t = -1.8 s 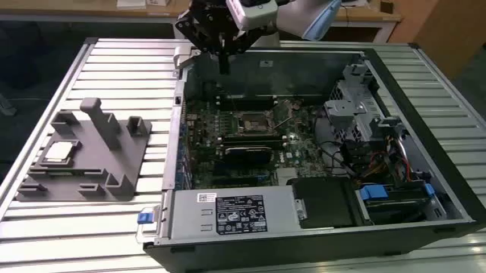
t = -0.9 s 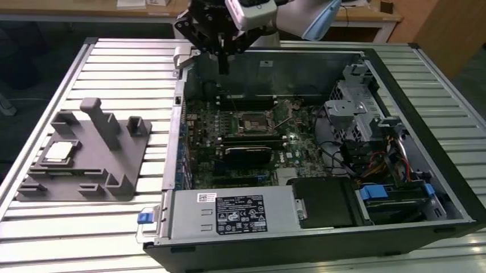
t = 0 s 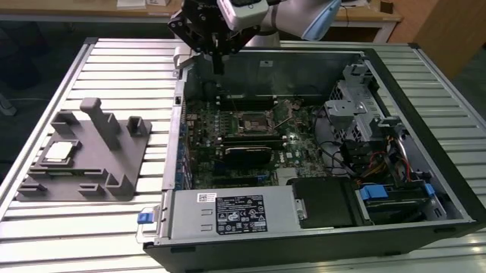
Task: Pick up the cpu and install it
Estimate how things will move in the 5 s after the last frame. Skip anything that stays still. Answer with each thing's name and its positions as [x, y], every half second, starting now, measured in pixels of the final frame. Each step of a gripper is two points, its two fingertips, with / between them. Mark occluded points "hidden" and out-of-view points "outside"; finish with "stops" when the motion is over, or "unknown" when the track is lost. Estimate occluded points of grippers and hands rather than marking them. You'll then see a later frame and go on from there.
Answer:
gripper: [218, 71]/[218, 71] [215, 71]/[215, 71] [211, 71]/[211, 71] [208, 71]/[207, 71] [204, 71]/[204, 71] [201, 71]/[200, 71] [197, 71]/[196, 71] [193, 71]/[192, 71] [188, 71]/[187, 71] [183, 71]/[182, 71] [177, 71]/[176, 71]

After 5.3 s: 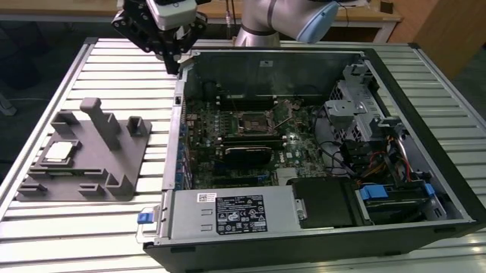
gripper: [173, 71]/[173, 71] [168, 71]/[167, 71] [161, 71]/[161, 71] [155, 71]/[155, 71] [149, 71]/[149, 71] [143, 71]/[143, 71] [135, 71]/[135, 71] [128, 72]/[128, 72] [121, 73]/[121, 73] [114, 74]/[114, 74] [108, 75]/[108, 75]

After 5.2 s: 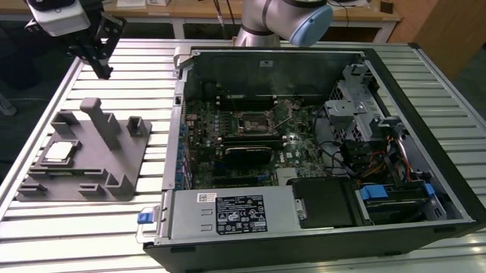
gripper: [106, 75]/[105, 75] [99, 75]/[99, 75] [94, 76]/[93, 76] [89, 77]/[89, 77] [86, 80]/[85, 80] [81, 82]/[81, 82] [77, 85]/[77, 85] [74, 87]/[74, 87] [71, 89]/[71, 89] [68, 91]/[67, 91] [64, 93]/[64, 93]

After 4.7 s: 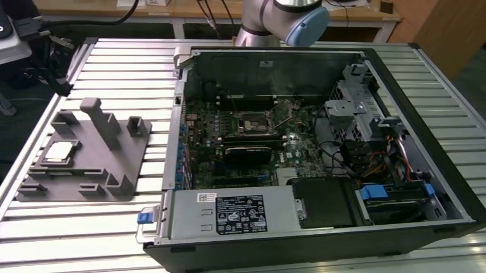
gripper: [66, 92]/[66, 92] [63, 94]/[62, 94] [60, 96]/[60, 96] [58, 99]/[58, 99] [57, 101]/[56, 101] [55, 104]/[55, 104] [54, 106]/[54, 106] [53, 109]/[53, 109] stops

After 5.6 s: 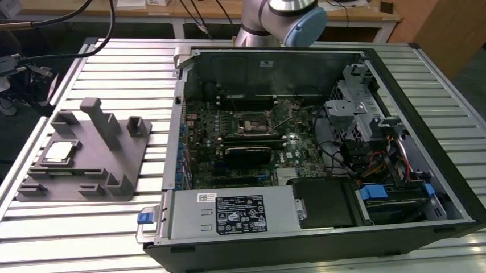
gripper: [49, 112]/[49, 112] [49, 113]/[49, 113] [49, 114]/[48, 114] [49, 115]/[48, 115] [49, 116]/[49, 116] [50, 118]/[50, 118] [51, 121]/[50, 121] [50, 124]/[50, 124] [49, 127]/[49, 127] [49, 131]/[49, 131] [51, 135]/[50, 135]

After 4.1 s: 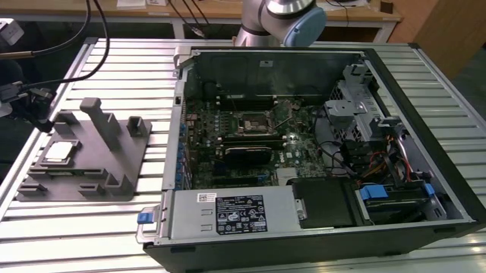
gripper: [49, 128]/[49, 128] [50, 132]/[49, 132] [51, 136]/[51, 136] [53, 139]/[53, 139] [55, 142]/[55, 142] [56, 144]/[56, 144] [55, 146]/[55, 146] stops

